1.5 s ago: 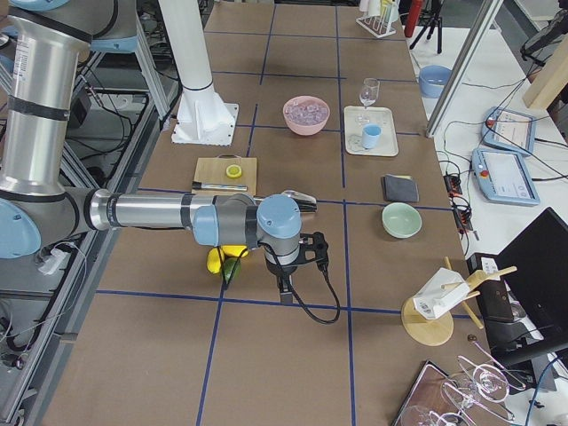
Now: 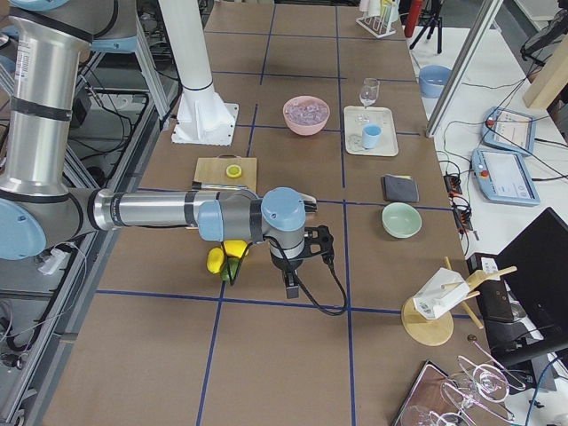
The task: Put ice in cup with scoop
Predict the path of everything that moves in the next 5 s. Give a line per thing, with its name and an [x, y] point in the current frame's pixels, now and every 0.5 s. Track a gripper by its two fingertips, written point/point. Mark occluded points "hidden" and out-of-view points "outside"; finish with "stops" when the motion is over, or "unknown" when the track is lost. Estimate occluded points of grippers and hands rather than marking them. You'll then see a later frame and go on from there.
robot's left gripper: outside outside outside outside [338, 17]/[324, 23] [329, 44]/[313, 46] [325, 70]/[307, 71] [315, 95]/[297, 94] [311, 106]/[293, 106] [309, 110]/[290, 110] [308, 110]/[290, 110]
robot's right gripper: [287, 261]/[292, 292] [288, 261]/[292, 292] [288, 260]/[292, 291] [292, 256]/[297, 286] [297, 247]/[304, 276] [299, 237]/[308, 265] [305, 225]/[313, 252] [308, 216]/[315, 242] [308, 203]/[313, 227] [299, 183]/[301, 205] [284, 177]/[281, 198]

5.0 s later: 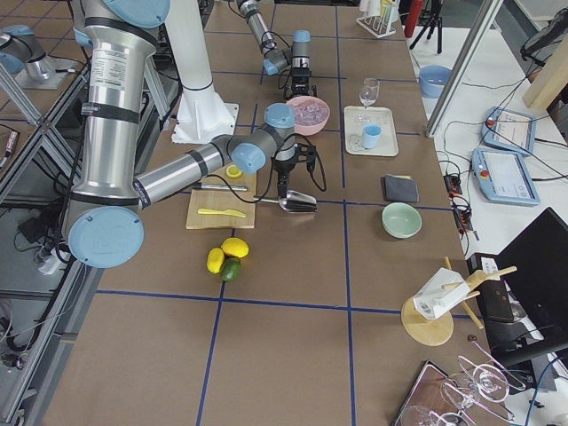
metal scoop: [295, 201] [295, 201] [295, 201] [295, 201] [295, 201] [295, 201] [295, 200] [294, 191] [293, 182] [291, 168] [289, 152]
robot's right gripper: [285, 177]/[283, 197] [273, 187]/[270, 206] [270, 193]/[269, 211] [268, 194]/[267, 209] [266, 194]/[265, 207] [264, 197]/[263, 206] [264, 200]/[263, 204] [264, 197]/[264, 202] [264, 187]/[266, 191] [266, 181]/[269, 185] [266, 162]/[270, 165]

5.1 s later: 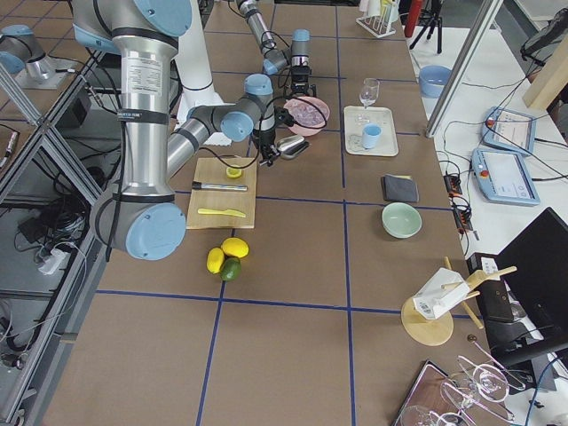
metal scoop: [288, 149] [286, 133] [284, 118] [284, 110] [286, 110] [287, 110] [288, 110] [291, 110] [294, 111] [298, 112] [300, 114]
robot's right gripper: [266, 157]/[270, 160] [262, 130]/[266, 133] [261, 117]/[265, 119] [266, 110]/[270, 112] [269, 110]/[274, 112] [273, 109]/[277, 110] [272, 108]/[276, 109] [276, 109]/[280, 110] [281, 111]/[285, 112] [284, 111]/[288, 112] [286, 116]/[290, 117]

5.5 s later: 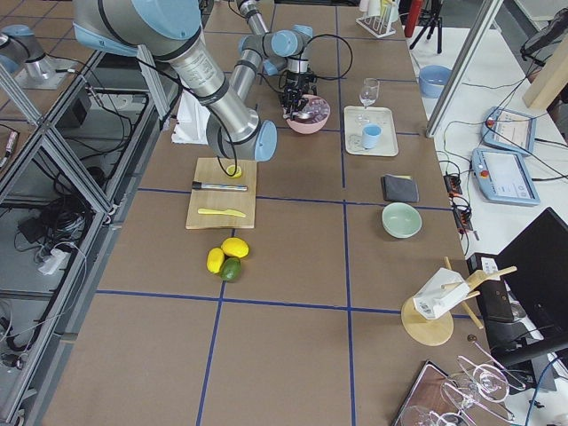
metal scoop: [303, 115] [301, 115] [301, 112] [301, 110] [314, 110] [328, 110] [343, 116] [354, 125] stops
robot's right gripper: [287, 120]/[291, 121] [284, 120]/[287, 122] [284, 121]/[287, 122] [284, 118]/[288, 120] [287, 111]/[290, 114] [302, 115]/[305, 117] [319, 124]/[322, 126] [329, 134]/[332, 136] [333, 133]/[336, 135] [338, 131]/[342, 133] [339, 129]/[343, 131]

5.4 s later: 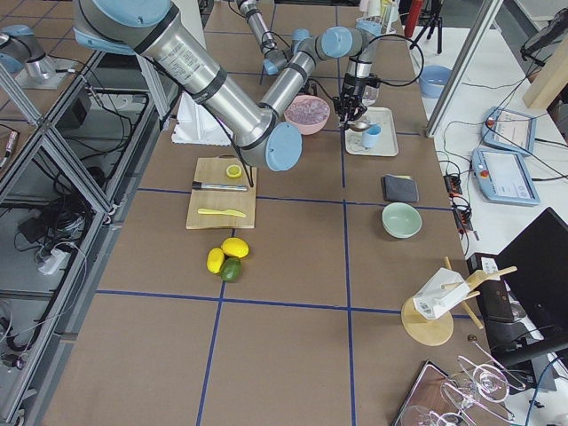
metal scoop: [359, 125] [361, 123] [364, 120] [366, 117] [361, 121] [347, 136] [333, 150] [320, 164] [311, 179] [302, 193] [296, 202]
robot's right gripper: [341, 128]/[345, 130] [345, 125]/[349, 127] [348, 122]/[353, 124] [348, 118]/[352, 121] [343, 112]/[345, 115] [318, 121]/[318, 124] [297, 141]/[297, 145] [284, 169]/[283, 173] [271, 187]/[270, 191] [267, 196]/[266, 200] [265, 198]/[265, 202]

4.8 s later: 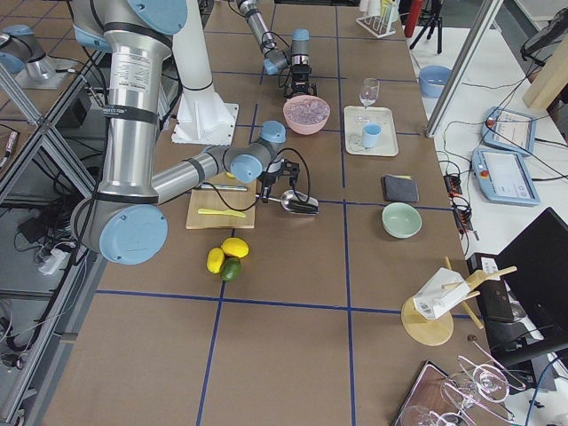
robot's left gripper: [309, 108]/[290, 108] [309, 108]/[290, 108] [308, 108]/[290, 108] [309, 107]/[291, 107] [319, 100]/[301, 101] [334, 84]/[317, 88] [347, 59]/[333, 63] [355, 21]/[346, 26] outside/[341, 4] outside outside
robot's right gripper: [266, 198]/[265, 202] [265, 198]/[264, 202] [267, 195]/[265, 205] [277, 182]/[275, 201] [298, 186]/[301, 206] [301, 211]/[309, 236] [276, 248]/[282, 276] [270, 254]/[273, 284] [269, 256]/[271, 286] stops

